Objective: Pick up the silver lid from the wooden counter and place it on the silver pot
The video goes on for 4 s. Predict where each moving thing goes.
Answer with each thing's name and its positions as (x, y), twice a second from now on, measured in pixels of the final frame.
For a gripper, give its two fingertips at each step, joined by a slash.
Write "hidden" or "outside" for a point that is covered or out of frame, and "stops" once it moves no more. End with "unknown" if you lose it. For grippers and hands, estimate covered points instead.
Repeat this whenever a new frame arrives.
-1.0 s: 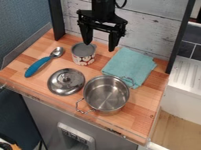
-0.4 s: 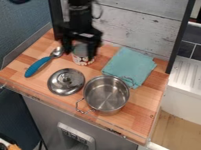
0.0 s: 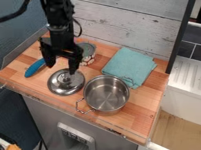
silver lid: (66, 81) (66, 81) (65, 81) (64, 78) (70, 73) (88, 71) (99, 82) (105, 93) (105, 95)
robot gripper: (50, 68)/(72, 75) (52, 74)/(72, 81) (59, 80)/(73, 83) (59, 75)/(70, 78) (65, 70)/(74, 73) (83, 67)/(92, 70) (94, 77)/(103, 81) (100, 89)/(109, 92) (101, 91)/(110, 94)

